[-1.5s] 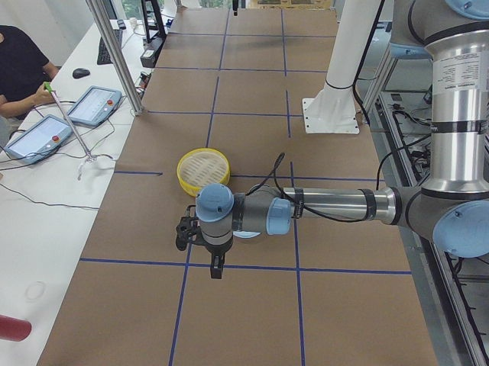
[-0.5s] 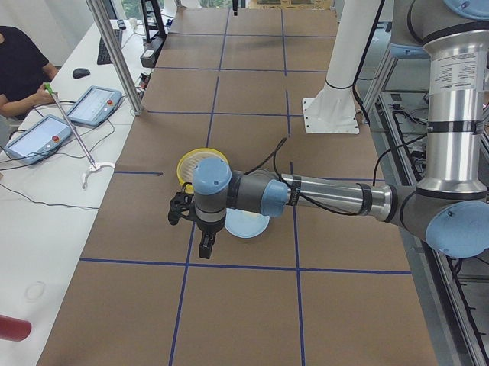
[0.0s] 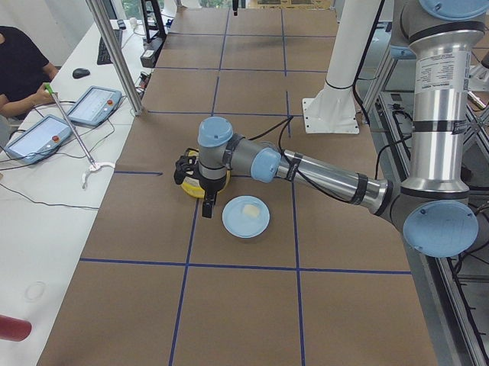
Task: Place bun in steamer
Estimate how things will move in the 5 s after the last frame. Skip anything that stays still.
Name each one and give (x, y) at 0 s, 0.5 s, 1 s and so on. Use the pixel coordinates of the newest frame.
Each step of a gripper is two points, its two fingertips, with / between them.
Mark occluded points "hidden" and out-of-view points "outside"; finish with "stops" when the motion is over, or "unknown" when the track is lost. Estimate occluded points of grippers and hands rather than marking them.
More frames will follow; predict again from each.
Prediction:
robot's left gripper: (208, 218)/(213, 196) (225, 203)/(226, 184) (241, 210)/(240, 191) (247, 212)/(247, 193) (249, 218)/(249, 199) (249, 222)/(249, 203) (249, 224)/(249, 205) (251, 222)/(251, 205) (251, 219)/(251, 209) (251, 214)/(251, 212) (251, 209)/(252, 207)

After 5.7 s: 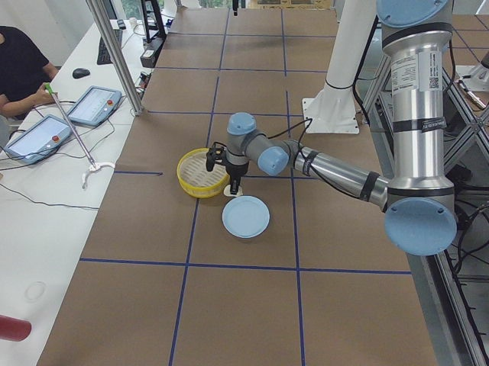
pale bun: (233, 191) (221, 176) (208, 161) (203, 158) (203, 164) (203, 171) stops
robot's left gripper: (233, 194)/(234, 192) (207, 159)/(208, 156) (205, 153)/(206, 150) (205, 165)/(206, 162) (203, 171)/(204, 168) (203, 175)/(205, 168) (201, 175)/(206, 161) (200, 160)/(206, 144) (190, 176)/(197, 157) (195, 234)/(206, 211) (223, 271)/(228, 243)

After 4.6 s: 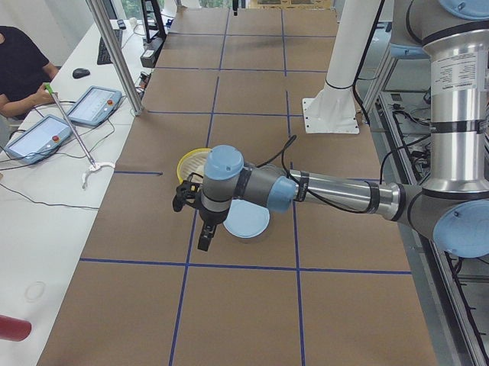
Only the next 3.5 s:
robot's left gripper: (204, 248)/(213, 223) (226, 275)/(231, 246) (226, 275)/(231, 247) (228, 273)/(232, 245) (233, 268)/(234, 239) stops

